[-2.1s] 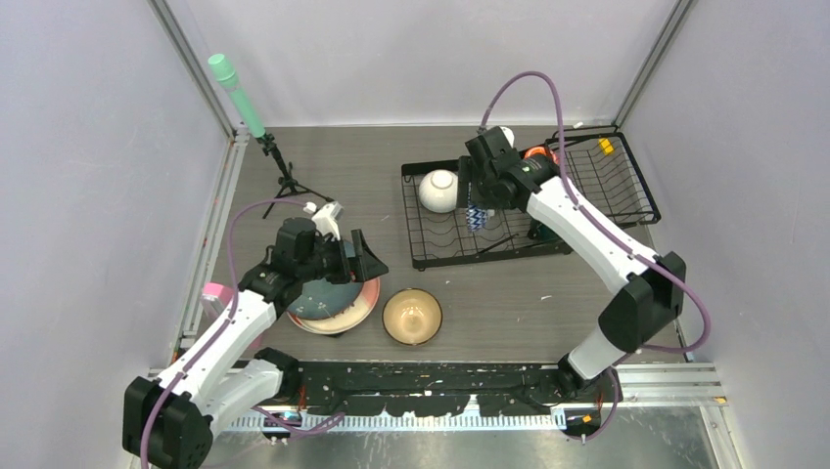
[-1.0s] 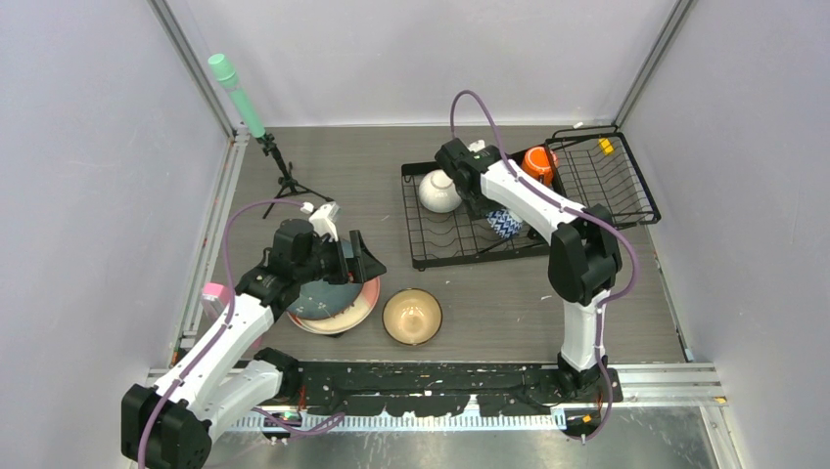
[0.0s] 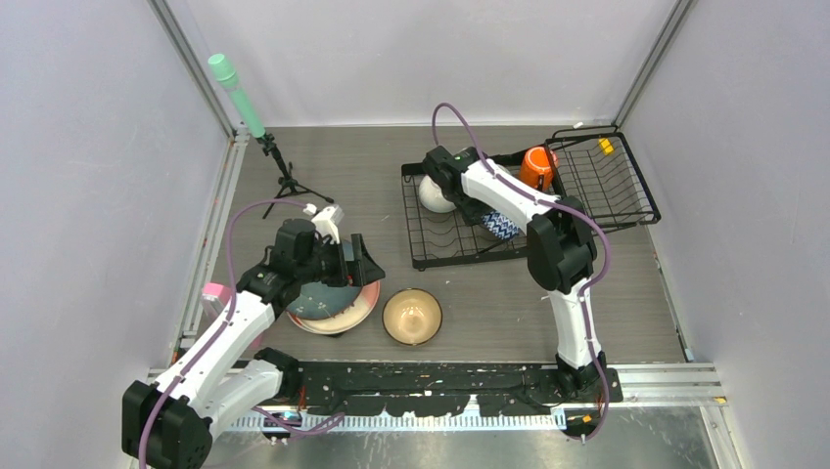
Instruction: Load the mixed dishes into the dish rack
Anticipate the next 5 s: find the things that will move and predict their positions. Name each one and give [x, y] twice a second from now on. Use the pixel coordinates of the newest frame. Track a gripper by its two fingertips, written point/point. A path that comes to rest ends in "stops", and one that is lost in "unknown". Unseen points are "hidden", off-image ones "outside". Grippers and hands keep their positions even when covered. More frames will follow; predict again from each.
left gripper: [385, 275]/[359, 234] [385, 277]/[359, 236] [384, 280]/[359, 238] [383, 281]/[359, 239] [383, 284]/[362, 241] [393, 298]/[383, 253] [398, 308]/[394, 264] [399, 317]/[402, 274] [398, 319]/[406, 285] [396, 312]/[400, 300] [396, 312]/[399, 302]
right gripper: [482, 220]/[489, 214] [479, 223]/[489, 214] [471, 229]/[487, 214] [463, 235]/[483, 215] [458, 235]/[481, 215] [453, 214]/[472, 205] [453, 237]/[472, 240] [448, 228]/[464, 237] [447, 231]/[463, 240] stops

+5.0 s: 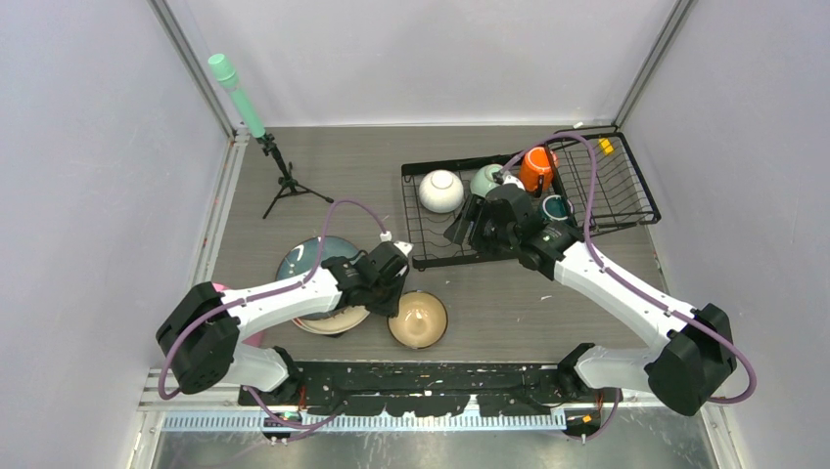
tan bowl: [418, 319] [421, 317] [408, 285] [397, 259] [396, 237] stops
left gripper: [396, 312]/[399, 302] [399, 311]/[402, 302] [391, 286]/[386, 278] [384, 265]/[378, 260] [385, 246]/[380, 242] stops
right gripper: [445, 234]/[462, 244] [442, 236]/[460, 245] [436, 233]/[456, 242] [417, 228]/[443, 241] [405, 226]/[430, 241] [402, 225]/[428, 241] stops

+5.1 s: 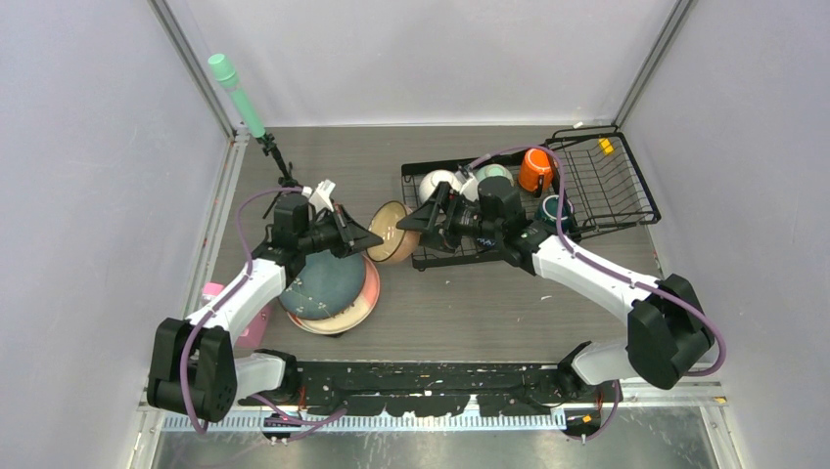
tan bowl: [393, 232] [393, 233] [395, 234] [400, 233] [407, 231] [415, 228] [437, 212] [457, 216] [462, 215] [457, 222] [452, 229]
left gripper: [383, 241]/[377, 237] [383, 241]/[377, 237] [384, 242]/[378, 237] [387, 241]/[372, 227] [389, 239]/[362, 213] [390, 237]/[352, 200] [381, 239]/[342, 203] [369, 245]/[333, 211] [367, 249]/[333, 215] stops
right gripper: [397, 225]/[423, 240] [395, 225]/[421, 235] [396, 225]/[419, 231] [401, 223]/[422, 228] [407, 220]/[426, 224] [414, 216]/[430, 219] [430, 201]/[443, 205] [442, 207]/[454, 209] [440, 210]/[458, 207] [432, 219]/[448, 213] [424, 228]/[437, 218]

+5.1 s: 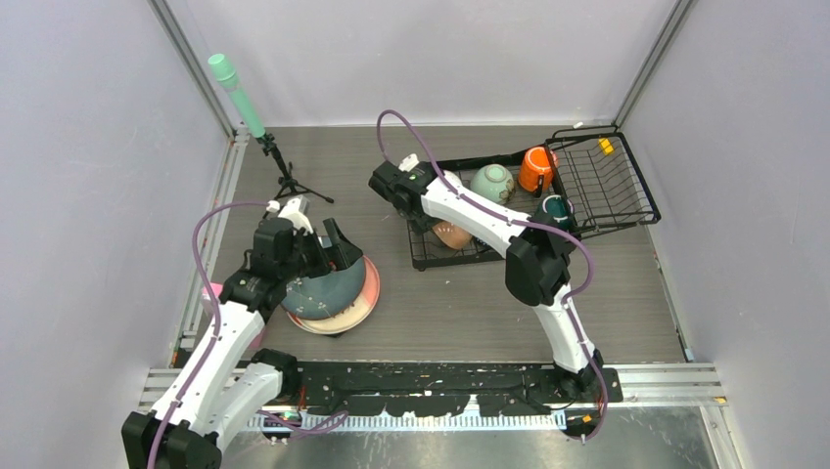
left gripper: [363, 253]/[329, 218] [360, 253]/[327, 219] [355, 252]/[321, 221] [350, 250]/[314, 222] [348, 251]/[313, 222] [348, 253]/[314, 223] stops
right gripper: [423, 229]/[436, 219] [422, 230]/[436, 220] [420, 233]/[435, 222] [418, 236]/[434, 225] [416, 240]/[433, 227] [415, 244]/[432, 228] [415, 243]/[433, 228] [411, 242]/[434, 227] [408, 241]/[432, 226] [408, 242]/[432, 213] [411, 243]/[436, 189]

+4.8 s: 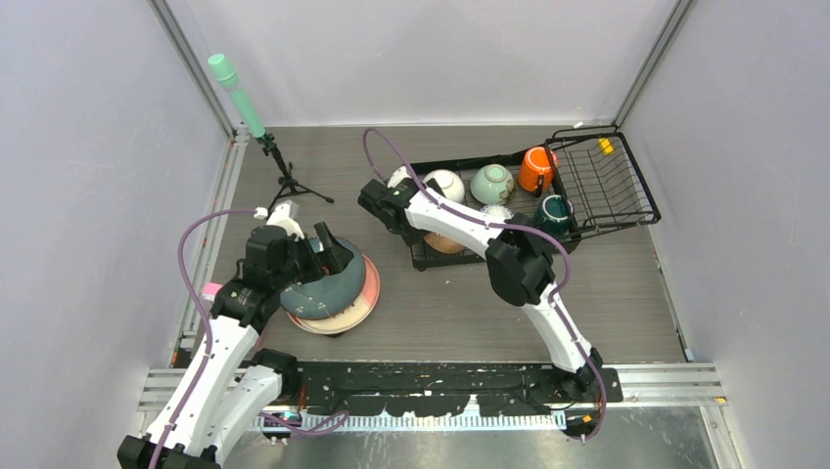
tan bowl: [444, 233] [443, 233] [442, 232] [441, 234] [441, 236] [443, 237] [446, 237] [450, 236] [448, 243] [441, 258] [436, 269]
black wire dish rack: [529, 200] [529, 200] [529, 200] [529, 200] [529, 200] [529, 200] [529, 200] [529, 200] [526, 203] [516, 211] [510, 219]
white bowl: [441, 190] [441, 190] [441, 190] [442, 190] [444, 190] [444, 190] [444, 190] [444, 190] [439, 195] [429, 209] [423, 219]
pale green bowl: [492, 184] [492, 184] [492, 184] [492, 184] [492, 184] [492, 184] [492, 184] [492, 184] [487, 188] [477, 198] [471, 206]
orange mug: [538, 168] [538, 168] [538, 168] [538, 168] [538, 168] [538, 168] [538, 168] [538, 168] [533, 172] [520, 179] [512, 184]
dark green mug: [552, 215] [552, 215] [552, 215] [552, 215] [552, 215] [552, 215] [552, 215] [552, 215] [549, 217] [542, 223] [538, 228]
left gripper: [354, 254]/[320, 222] [354, 254]/[320, 222] [354, 254]/[321, 222] [352, 253]/[319, 222] [351, 254]/[318, 222] [354, 256]/[322, 223] [353, 257]/[322, 225] [344, 255]/[313, 225] [339, 256]/[309, 226] [338, 259]/[310, 227] [343, 268]/[318, 231]
right gripper: [412, 244]/[436, 192] [409, 243]/[436, 187] [406, 250]/[429, 191] [402, 251]/[422, 191] [402, 248]/[425, 202] [404, 246]/[434, 225] [400, 251]/[435, 249] [385, 267]/[421, 262] [383, 278]/[418, 271] [380, 296]/[413, 287] [378, 293]/[409, 286]

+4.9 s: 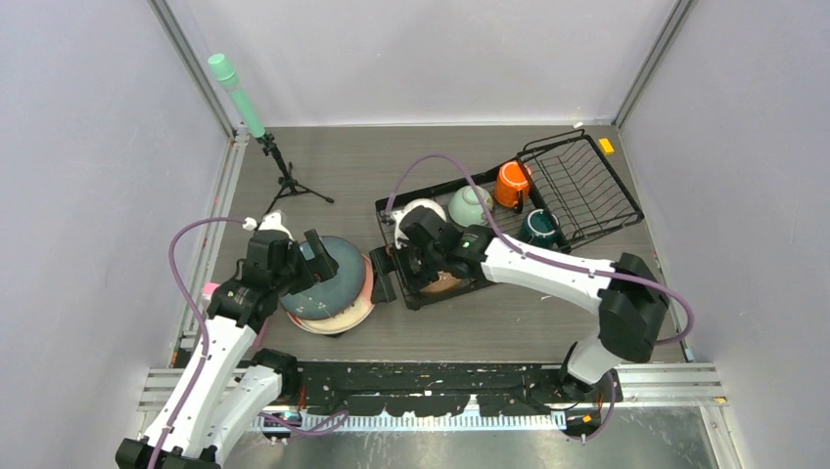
dark teal plate: [322, 277] [322, 277] [322, 277] [322, 277] [322, 277] [322, 276] [323, 270] [328, 261] [342, 249] [363, 233] [367, 232]
left gripper: [338, 266]/[311, 229] [360, 276]/[343, 237] [339, 270]/[321, 228] [314, 258]/[289, 219] [306, 258]/[281, 223] [307, 269]/[285, 241] [305, 271]/[286, 248] [312, 255]/[284, 225] [323, 237]/[296, 214] [337, 217]/[321, 215] [346, 219]/[332, 220]
right gripper: [377, 302]/[410, 290] [382, 261]/[404, 270] [369, 253]/[393, 259] [348, 270]/[372, 272] [351, 277]/[375, 281] [349, 272]/[367, 273] [354, 265]/[366, 265] [361, 255]/[371, 257] [376, 244]/[385, 247] [398, 233]/[407, 236] [403, 231]/[412, 234]

